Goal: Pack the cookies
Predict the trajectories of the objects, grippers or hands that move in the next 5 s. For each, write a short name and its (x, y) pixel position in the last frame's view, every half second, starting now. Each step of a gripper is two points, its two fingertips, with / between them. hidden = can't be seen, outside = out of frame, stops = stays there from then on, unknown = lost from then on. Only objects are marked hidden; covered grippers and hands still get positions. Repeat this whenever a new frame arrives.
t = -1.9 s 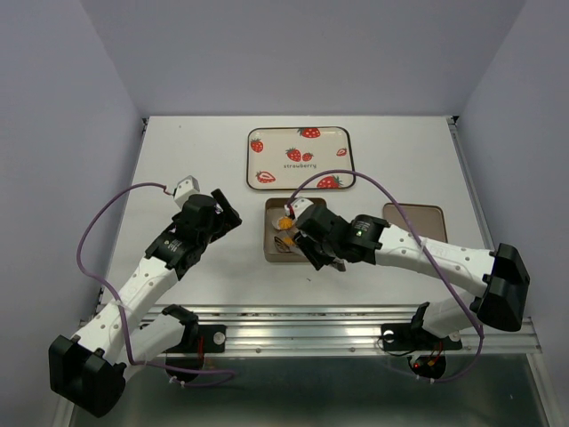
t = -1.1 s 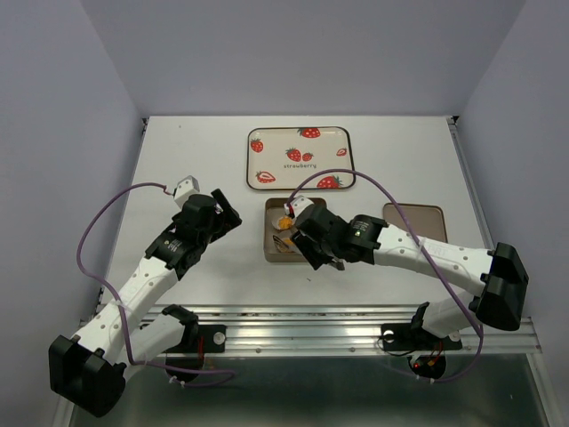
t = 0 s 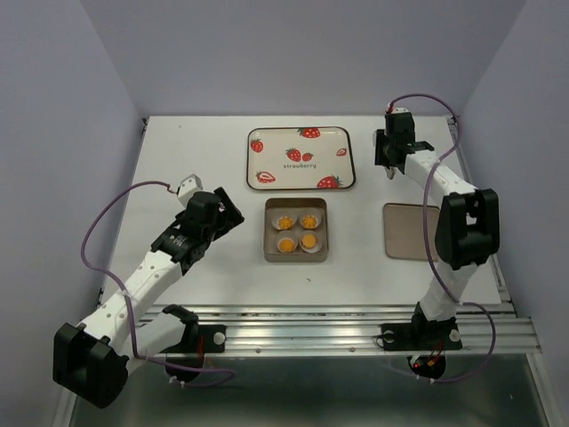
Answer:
brown square tin lid: (415, 231) (415, 231) (415, 231) (415, 231) (415, 231) (404, 219) (390, 204) (330, 195) (297, 204) (288, 214) (286, 214)
robot's right gripper: (381, 158)/(392, 158) (375, 164)/(393, 162) (386, 166)/(414, 169) (383, 223)/(406, 227) (383, 232)/(391, 233) (383, 229)/(383, 229) (367, 203)/(367, 203) (316, 197)/(316, 197) (301, 205)/(301, 205) (287, 209)/(287, 209) (285, 206)/(285, 206)

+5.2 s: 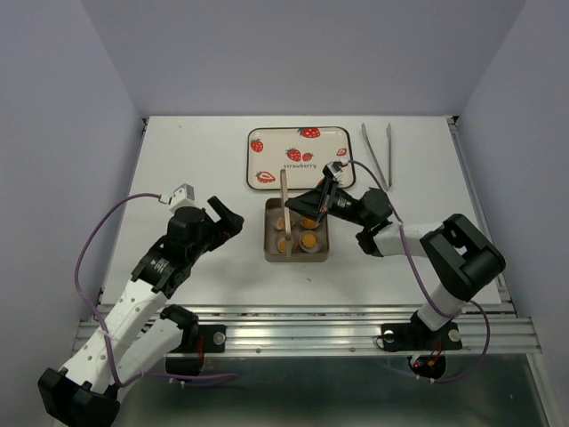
brown square cookie tin: (296, 230) (296, 239) (297, 252) (297, 251) (296, 248) (297, 239) (297, 232) stops
brown square tin lid: (286, 213) (287, 219) (292, 222) (302, 209) (307, 214) (304, 216) (301, 216) (307, 220) (316, 228) (315, 232) (306, 233)
round orange cookie: (285, 245) (287, 254) (291, 267) (290, 267) (288, 264) (288, 254) (288, 246) (285, 246) (283, 246) hidden hidden
round orange cookie: (309, 240) (310, 248) (312, 257) (312, 257) (310, 255) (310, 248) (310, 242) (308, 243) hidden hidden hidden
swirled orange cookie: (284, 222) (283, 232) (282, 245) (282, 244) (281, 241) (284, 232) (286, 225) (283, 226) (282, 226) (282, 226) hidden
swirled orange cookie: (309, 222) (307, 229) (305, 238) (305, 238) hidden hidden (311, 223) (309, 222) hidden hidden hidden
robot's left gripper: (218, 232)/(241, 218) (217, 233)/(241, 218) (217, 234)/(241, 219) (244, 253)/(266, 242) (260, 251)/(267, 248) (265, 231)/(269, 230) (263, 220)/(269, 220) (261, 216)/(266, 216) stops
robot's right gripper: (284, 205)/(284, 205) (283, 206)/(283, 206) (290, 203)/(290, 203) (298, 208)/(298, 208) (301, 219)/(301, 219) (300, 226)/(300, 226) (304, 213)/(304, 213) (308, 210)/(308, 210) (328, 222)/(327, 233) (336, 232)/(333, 250) (336, 224)/(352, 228)

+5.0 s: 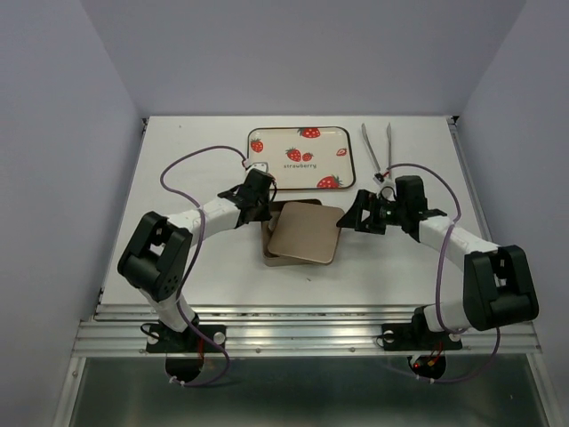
brown square tin lid: (306, 233) (301, 238) (299, 247) (306, 266) (317, 283) (325, 286) (325, 286) (327, 286) (321, 273) (309, 245) (296, 222)
robot's left gripper: (259, 214)/(267, 214) (258, 209)/(268, 208) (256, 212)/(268, 211) (244, 227)/(267, 221) (252, 271)/(272, 263) (285, 285)/(306, 281) (286, 281)/(306, 278) (296, 277)/(311, 276) (291, 266)/(306, 265) (272, 234)/(286, 231) (263, 217)/(276, 213)
robot's right gripper: (336, 224)/(352, 228) (322, 239)/(337, 239) (318, 231)/(329, 231) (316, 232)/(327, 232) (322, 249)/(336, 248) (325, 251)/(342, 250) (336, 248)/(358, 250) (339, 279)/(355, 282) (340, 267)/(350, 269) (321, 225)/(331, 226) (310, 209)/(319, 212)

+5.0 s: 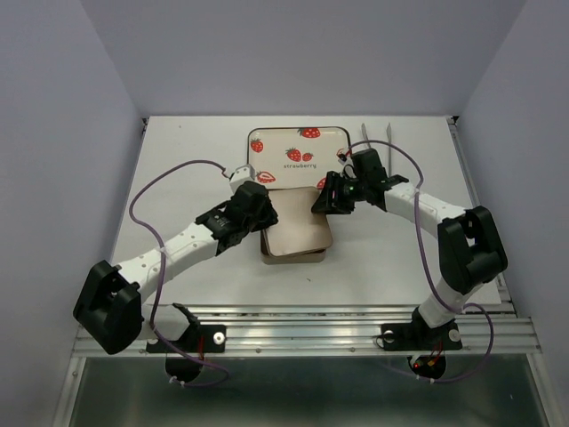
brown square cookie tin: (293, 231) (293, 231) (288, 236) (281, 240) (276, 241) (276, 241) (277, 241) (277, 239) (277, 239) (277, 239) (289, 250)
brown square tin lid: (296, 222) (295, 222) (289, 229) (281, 235) (276, 239) (276, 239) (277, 238) (277, 235) (277, 235) (277, 235) (289, 246)
robot's left gripper: (263, 217)/(276, 213) (262, 215)/(275, 211) (255, 220)/(271, 215) (247, 225)/(268, 219) (238, 233)/(262, 224) (240, 234)/(262, 225) (243, 232)/(265, 223) (245, 228)/(266, 220) (236, 213)/(260, 203) (258, 205)/(263, 203) (237, 207)/(260, 197)
robot's right gripper: (310, 209)/(319, 212) (311, 216)/(320, 219) (306, 223)/(316, 226) (300, 229)/(310, 231) (297, 229)/(309, 231) (299, 224)/(311, 226) (300, 228)/(311, 230) (300, 226)/(311, 227) (304, 214)/(311, 214) (298, 214)/(301, 214) (301, 202)/(311, 202)

